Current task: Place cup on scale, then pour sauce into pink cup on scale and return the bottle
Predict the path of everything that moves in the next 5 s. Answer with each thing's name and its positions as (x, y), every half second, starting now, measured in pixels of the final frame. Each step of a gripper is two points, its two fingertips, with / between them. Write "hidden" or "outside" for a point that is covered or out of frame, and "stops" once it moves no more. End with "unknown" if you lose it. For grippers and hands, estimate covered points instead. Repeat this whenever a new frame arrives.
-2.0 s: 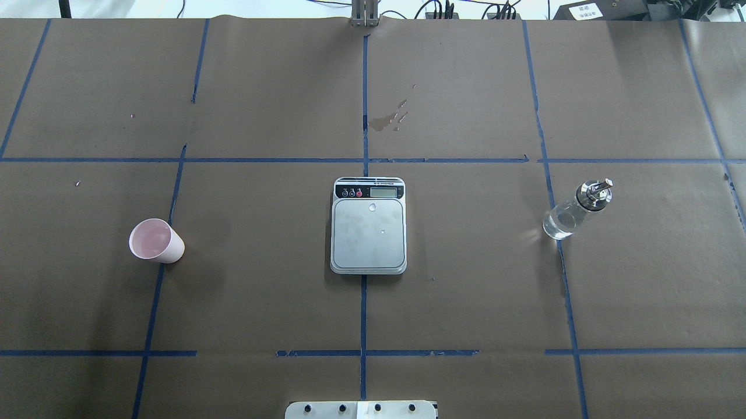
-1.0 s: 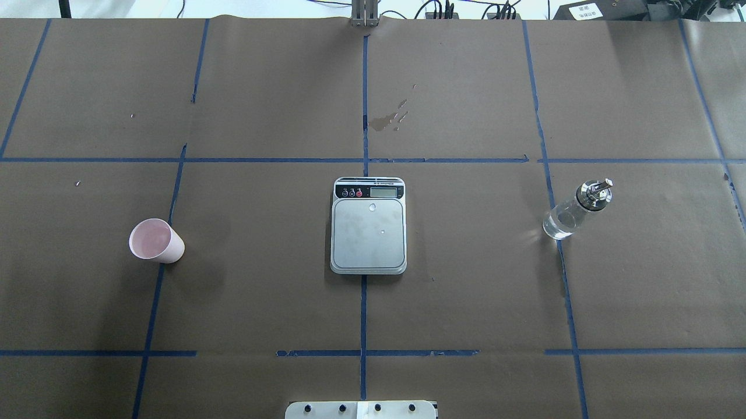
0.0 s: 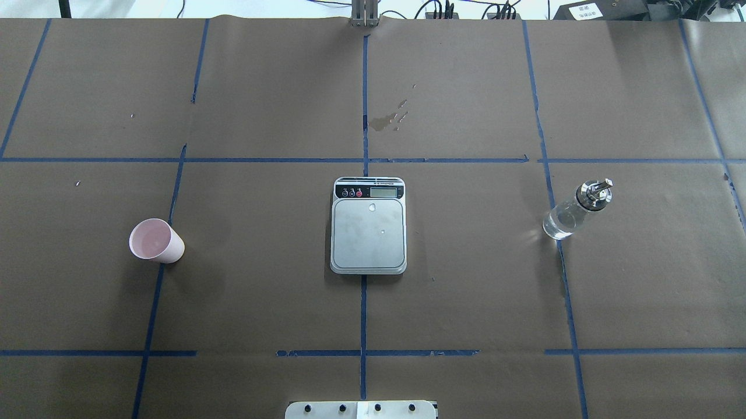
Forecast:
pink cup: (156, 241) (156, 241) (156, 241) (156, 241) (156, 241) (165, 232) (177, 221) (208, 208) (297, 190) (342, 189) (353, 199)
robot's left gripper: outside (1, 116)/(32, 134) (107, 201)/(143, 209) (124, 222)/(149, 225) (125, 227)/(150, 231) (139, 231)/(147, 232) (145, 225)/(146, 225) (183, 196)/(184, 196) (284, 171)/(285, 171) (335, 186)/(336, 186) (342, 198)/(344, 198)

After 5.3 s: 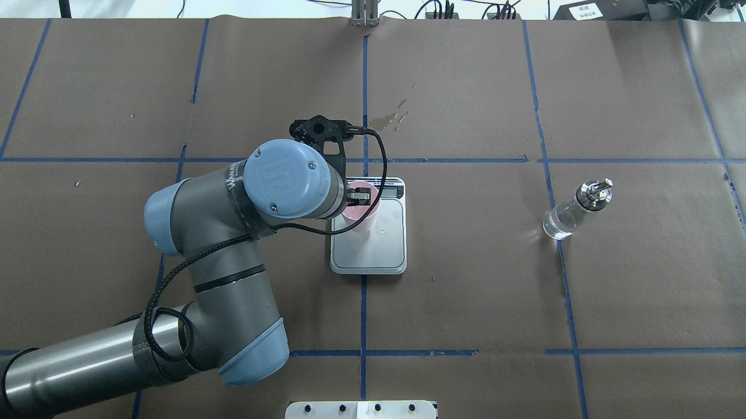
robot's left gripper: (344, 200)/(345, 200) (346, 204)/(347, 204) (348, 208)/(350, 208) (345, 207)/(357, 208) (323, 204)/(368, 206) (276, 170)/(325, 177) (154, 109)/(202, 128) outside/(5, 105) outside outside outside
robot's right gripper: outside outside outside outside outside outside outside (733, 144)/outside (672, 166)/(709, 172) (649, 219)/(692, 223) (609, 242)/(656, 243)

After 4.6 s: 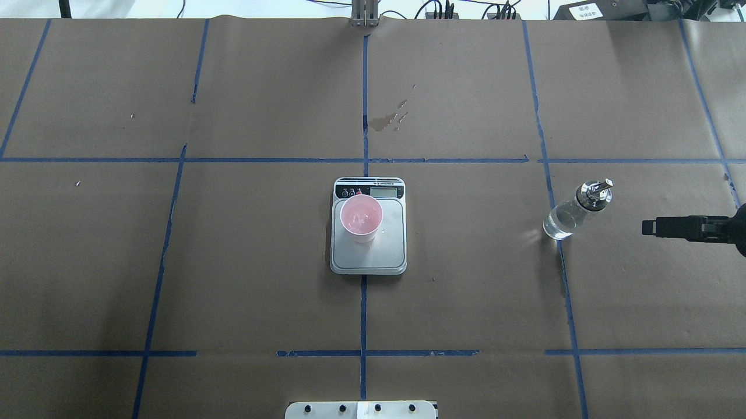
clear glass bottle with metal spout: (576, 211) (576, 211) (576, 211) (576, 211) (576, 211) (576, 211) (576, 211) (578, 209) (582, 193) (594, 158) (593, 151)
robot's right gripper: (641, 229)/(686, 232) (598, 242)/(645, 243) (564, 232)/(608, 232) (554, 226)/(597, 226) (553, 222)/(597, 222) (553, 218)/(596, 217) (551, 215)/(595, 213) (555, 209)/(592, 208) (560, 193)/(592, 191) (571, 161)/(606, 153) (571, 156)/(606, 144)

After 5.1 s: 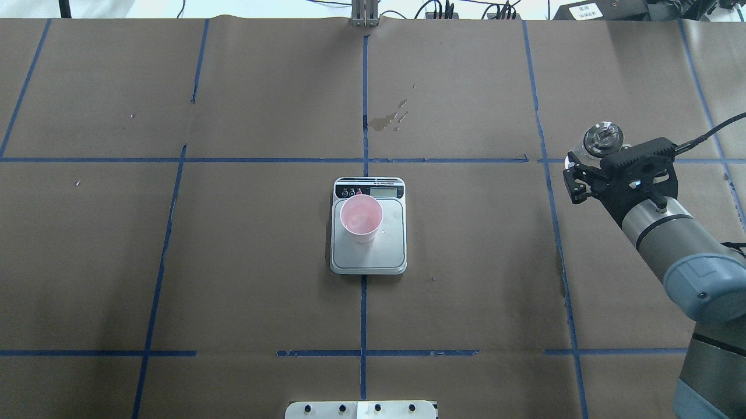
clear glass bottle with metal spout: (593, 150) (545, 159) (496, 168) (465, 173) (457, 171) (446, 163) (445, 157) (444, 150) (443, 145) stops
robot's right gripper: (571, 156)/(606, 144) (529, 160)/(561, 144) (469, 176)/(494, 156) (455, 184)/(470, 161) (446, 177)/(457, 154) (442, 172)/(450, 150) (442, 168)/(446, 148) (441, 160)/(440, 140) (443, 155)/(437, 135) stops

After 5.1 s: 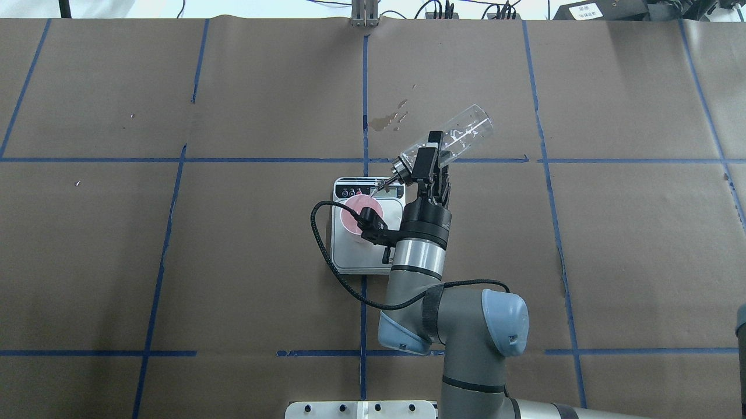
clear glass bottle with metal spout: (443, 143) (443, 143) (443, 143) (444, 143) (446, 144) (449, 144) (442, 159) (438, 176) (458, 190) (496, 195) (540, 193)
robot's right gripper: (444, 152)/(437, 133) (444, 152)/(437, 133) (444, 152)/(438, 133) (445, 152)/(438, 133) (445, 152)/(439, 133) (445, 154)/(447, 132) (434, 166)/(450, 144) (425, 179)/(456, 163) (427, 186)/(460, 175) (495, 195)/(527, 188) (526, 195)/(558, 192)

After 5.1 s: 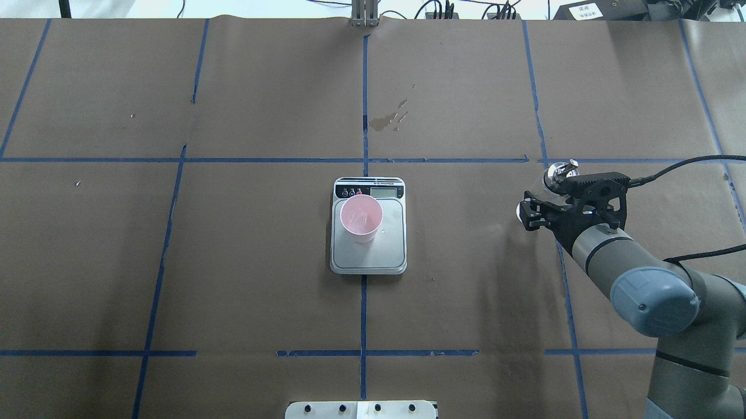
clear glass bottle with metal spout: (545, 193) (549, 196) (552, 199) (552, 200) (551, 207) stops
robot's right gripper: (527, 196)/(558, 192) (530, 199)/(562, 196) (534, 201)/(566, 199) (535, 202)/(566, 199) (532, 202)/(570, 200) (530, 204)/(576, 201) (533, 213)/(578, 211) (538, 236)/(584, 233) (558, 249)/(604, 245) (619, 211)/(667, 202) (732, 163)/outside

